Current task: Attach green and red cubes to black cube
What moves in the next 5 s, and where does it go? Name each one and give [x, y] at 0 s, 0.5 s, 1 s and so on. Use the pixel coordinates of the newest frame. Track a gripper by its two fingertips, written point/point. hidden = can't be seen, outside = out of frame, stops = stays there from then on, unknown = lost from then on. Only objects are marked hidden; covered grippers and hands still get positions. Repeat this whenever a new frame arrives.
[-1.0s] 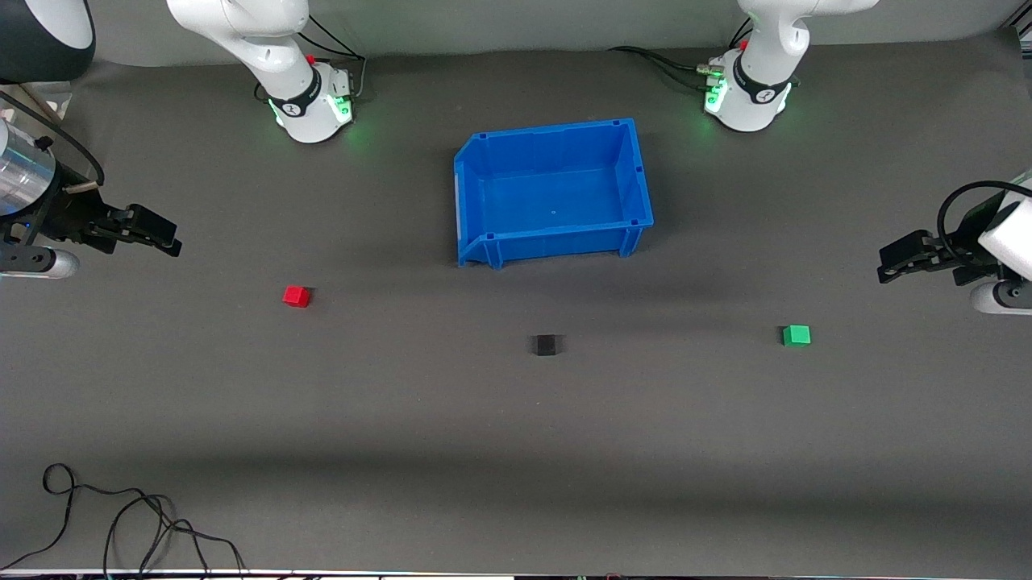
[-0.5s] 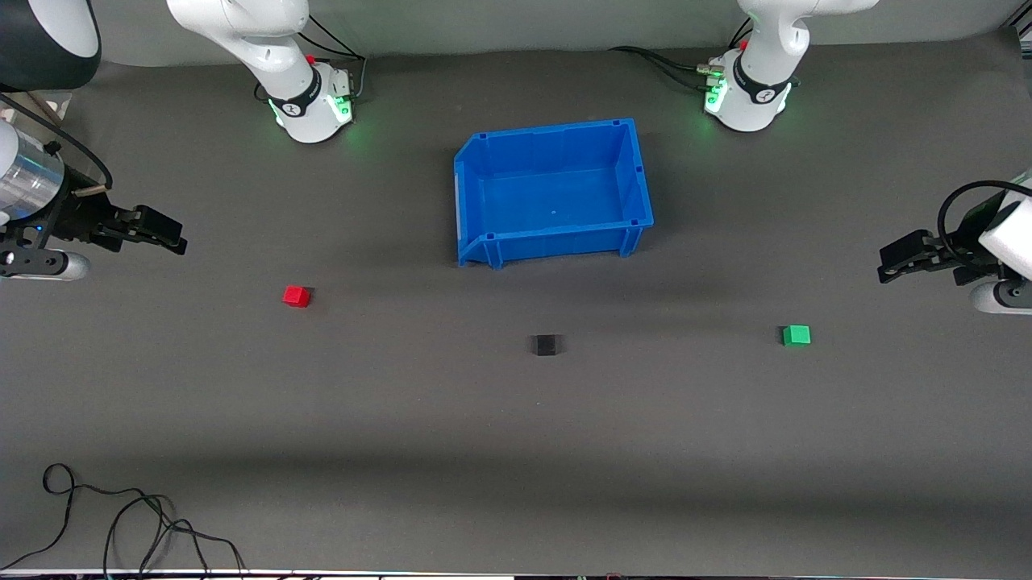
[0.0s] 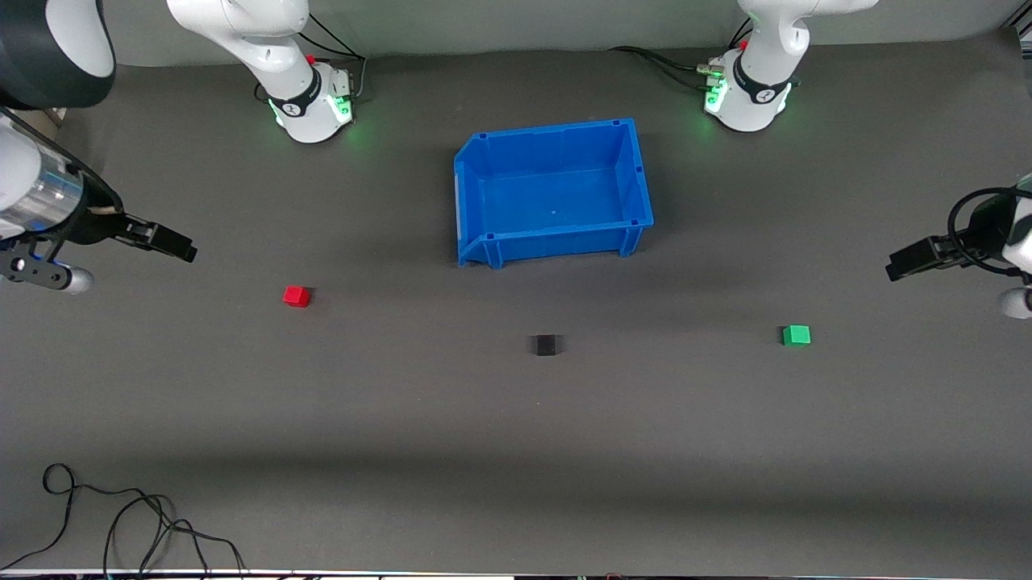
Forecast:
red cube: [297, 296] [297, 296] [297, 296] [297, 296] [297, 296] [297, 296] [297, 296] [297, 296] [316, 308] [344, 321] [415, 333]
green cube: [797, 335] [797, 335] [797, 335] [797, 335] [797, 335] [797, 335] [797, 335] [798, 341] [752, 358] [703, 371] [647, 360]
robot's left gripper: [891, 275]/[955, 261] [900, 299]/[919, 245] [904, 323]/[900, 265] [859, 349]/[848, 299] [834, 364]/[822, 320] [816, 360]/[805, 319] [805, 360]/[795, 321] [803, 353]/[799, 337] [797, 377]/[791, 360] [703, 383]/[699, 365] [613, 372]/[611, 355]
robot's right gripper: [142, 241]/[194, 256] [177, 258]/[219, 285] [217, 264]/[242, 305] [246, 274]/[260, 317] [281, 286]/[283, 324] [293, 279]/[293, 313] [291, 279]/[293, 313] [289, 286]/[290, 304] [291, 302]/[292, 320] [330, 313]/[333, 331] [419, 328]/[419, 347]

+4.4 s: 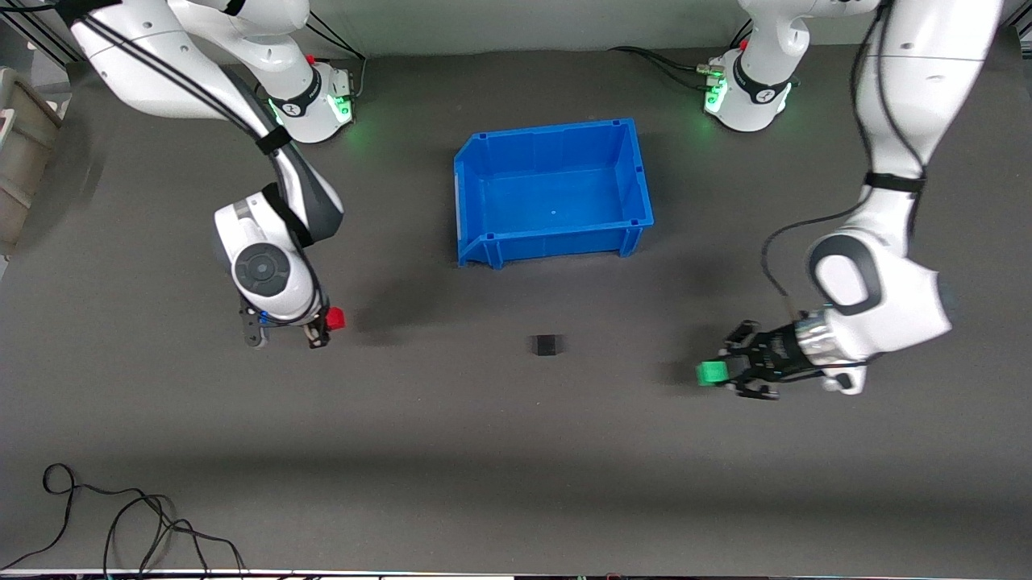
red cube: [334, 319] [405, 331] [476, 344] [522, 353] stops
green cube: [711, 372] [655, 361] [600, 350] [564, 343] [561, 347] stops
robot's left gripper: [717, 385]/[713, 367] [624, 374]/[621, 357] [580, 361]/[578, 344] [565, 354]/[563, 337] [562, 358]/[560, 342] [561, 358]/[559, 341] [563, 366]/[559, 329] [614, 391]/[610, 347] [757, 373]/[771, 330] [843, 324]/[879, 294] [866, 298]/[924, 292]
robot's right gripper: [323, 311]/[326, 329] [404, 326]/[404, 345] [483, 339]/[483, 357] [513, 345]/[513, 363] [512, 344]/[512, 362] [515, 341]/[515, 358] [515, 338]/[515, 361] [496, 334]/[497, 378] [378, 304]/[388, 348] [296, 279]/[322, 319] [209, 265]/[243, 296]

